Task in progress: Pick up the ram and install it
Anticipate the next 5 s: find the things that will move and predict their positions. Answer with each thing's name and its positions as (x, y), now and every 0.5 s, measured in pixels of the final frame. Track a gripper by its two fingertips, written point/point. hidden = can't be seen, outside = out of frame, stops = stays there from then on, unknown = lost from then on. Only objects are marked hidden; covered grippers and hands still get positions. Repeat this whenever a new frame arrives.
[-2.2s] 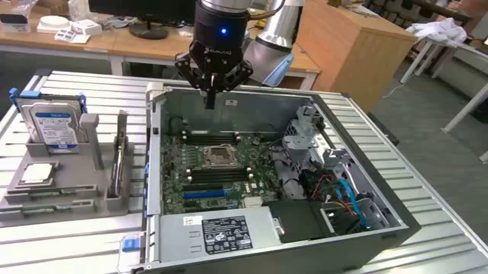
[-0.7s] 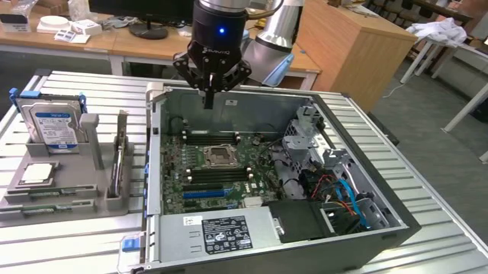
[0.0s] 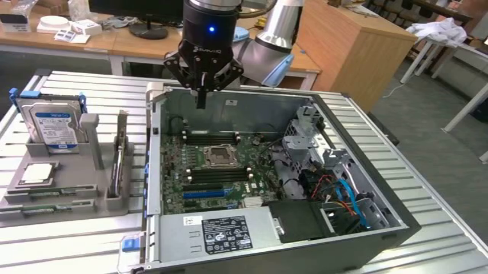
gripper: (201, 106)/(201, 106) (194, 105)/(194, 105) (188, 105)/(187, 105) (181, 105)/(181, 105) (174, 104)/(173, 104) (167, 104)/(166, 104) (161, 104)/(160, 104) (154, 104)/(154, 104) (148, 104)/(148, 104) (142, 103)/(142, 103) (137, 103)/(136, 103)

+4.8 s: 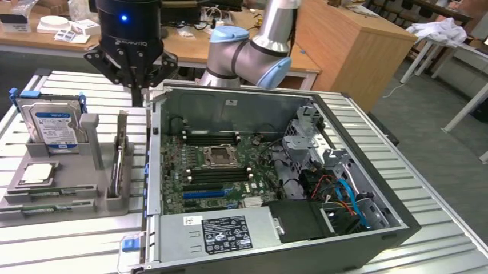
gripper: (139, 103)/(138, 103) (134, 103)/(133, 103) (129, 103)/(128, 103) (124, 103)/(123, 103) (119, 103)/(119, 103) (114, 103)/(114, 103) (110, 103)/(110, 103) (105, 102)/(104, 102) (98, 102)/(97, 102) (90, 102)/(90, 102) (83, 102)/(82, 102)

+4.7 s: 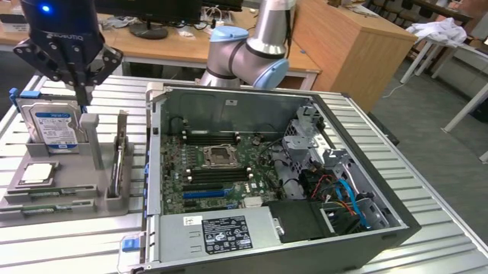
gripper: (87, 102)/(86, 102) (79, 102)/(79, 102) (72, 101)/(72, 101) (65, 101)/(65, 101) (58, 101)/(58, 101) (50, 101)/(50, 101) (44, 100)/(43, 100) (38, 100)/(38, 100) (37, 100)/(37, 100) (36, 101)/(36, 101) (34, 105)/(34, 105)

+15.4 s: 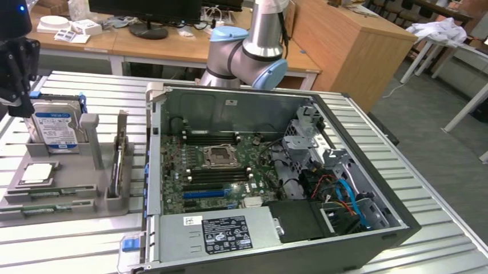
gripper: (25, 114)/(25, 114) (25, 114)/(24, 114) (24, 115)/(24, 115) (24, 115)/(24, 115) (24, 115)/(24, 115) (25, 115)/(24, 115) (26, 119)/(26, 119) (28, 122)/(27, 123) (28, 122)/(27, 123) (29, 120)/(26, 126) (30, 118)/(25, 127)

